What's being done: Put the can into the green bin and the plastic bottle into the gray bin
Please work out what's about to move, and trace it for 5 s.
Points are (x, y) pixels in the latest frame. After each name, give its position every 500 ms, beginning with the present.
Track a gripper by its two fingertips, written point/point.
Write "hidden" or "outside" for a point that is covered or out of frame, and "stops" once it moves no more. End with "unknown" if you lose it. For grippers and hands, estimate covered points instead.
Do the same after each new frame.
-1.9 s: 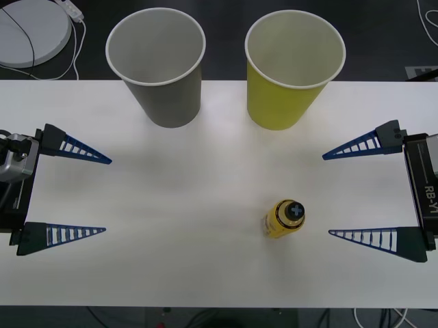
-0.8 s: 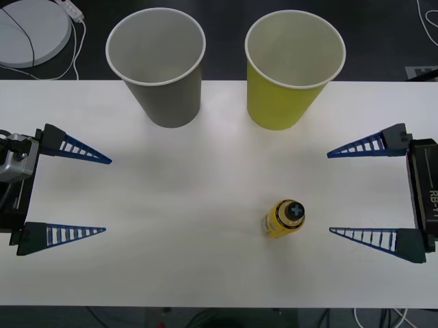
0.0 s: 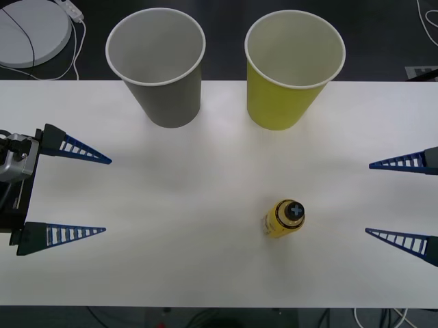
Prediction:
robot's right gripper: (369, 229)/(372, 169) (383, 240)/(388, 183) (372, 254)/(380, 201) (352, 256)/(362, 206) (324, 252)/(335, 205) (302, 249)/(313, 201) (283, 245)/(294, 198) (267, 242)/(279, 195) (260, 242)/(272, 195) (265, 224)/(268, 210) (268, 222)/(271, 210)

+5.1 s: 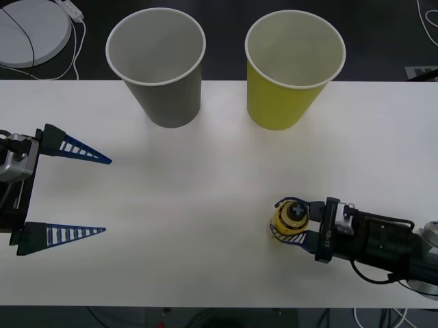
yellow plastic bottle with black cap: (289, 220) (299, 209) (309, 199) (326, 188) (342, 177) (356, 159) (361, 144) (361, 123) (360, 90) (358, 56) (343, 25)
robot's right gripper: (269, 222)/(272, 210) (273, 216)/(276, 204) (288, 197)/(292, 185) (305, 186)/(310, 174) (318, 172)/(322, 160) (329, 154)/(334, 142) (329, 137)/(335, 124) (318, 124)/(325, 110) (315, 89)/(322, 76) (317, 38)/(323, 26) (298, 7)/outside

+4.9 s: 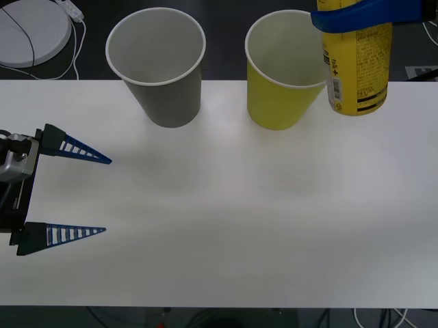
yellow plastic bottle with black cap: (356, 30) (308, 13) (269, 8) (242, 6) (218, 4) (195, 4) (172, 6) (164, 7) (161, 32) (157, 69) (153, 79)
robot's right gripper: (311, 13)/(317, 1) outside outside outside outside outside outside outside outside outside outside

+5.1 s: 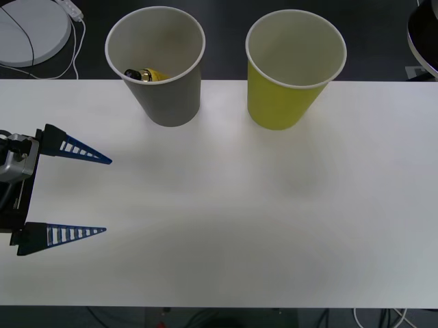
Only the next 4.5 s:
robot's right gripper: outside outside (142, 6)/outside (174, 32)/outside (210, 64)/(227, 22) (248, 106)/(258, 54) (274, 140)/(281, 82) (304, 178)/(301, 115) (330, 215)/(320, 146) (342, 234)/(331, 163)

